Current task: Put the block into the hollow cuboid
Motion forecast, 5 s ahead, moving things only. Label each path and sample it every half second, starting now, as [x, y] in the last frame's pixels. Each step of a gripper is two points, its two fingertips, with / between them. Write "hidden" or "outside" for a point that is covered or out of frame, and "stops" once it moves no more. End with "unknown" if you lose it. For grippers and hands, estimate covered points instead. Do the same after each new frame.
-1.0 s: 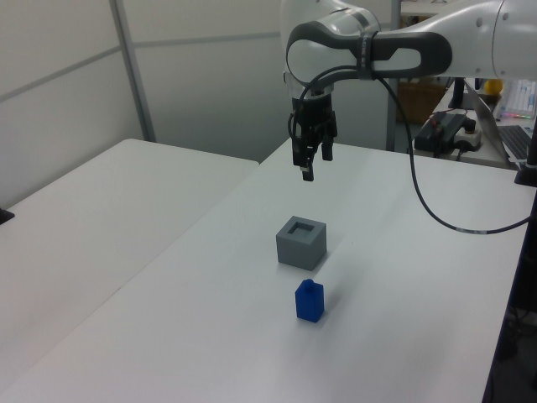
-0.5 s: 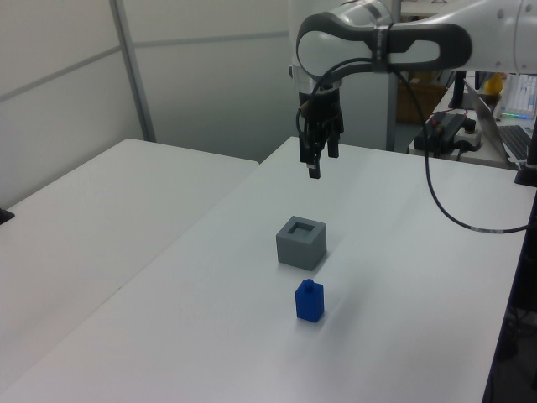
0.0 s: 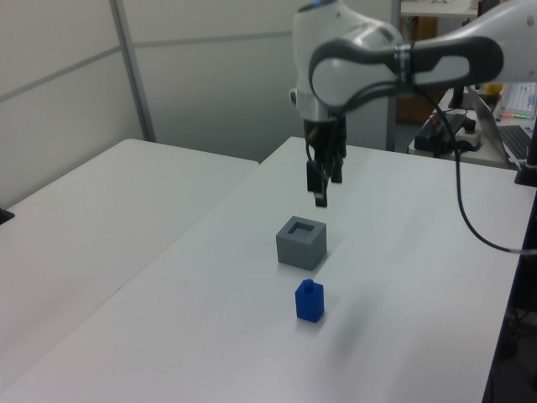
blue block: [310, 301] [310, 301] [310, 301] [310, 301] [310, 301] [298, 283] [289, 239] [297, 204] [301, 210] [303, 217] [304, 221]
gripper: [337, 183]/[322, 205] [337, 222]/[324, 246] [319, 262]/[306, 288] [322, 275]/[308, 302] [320, 286]/[311, 304] [313, 280]/[305, 295] [299, 222]/[289, 234] [310, 192]/[300, 203] [313, 197]/[305, 209] [314, 206]/[306, 217] [314, 210]/[307, 221]

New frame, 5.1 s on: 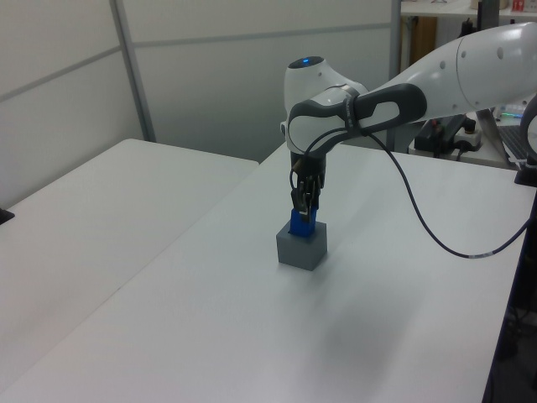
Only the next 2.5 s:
gripper: [314, 210]/[307, 221] [316, 205]/[302, 225] [312, 193]/[297, 213] [320, 173]/[305, 193] [308, 178]/[295, 198] [308, 180]/[294, 200]

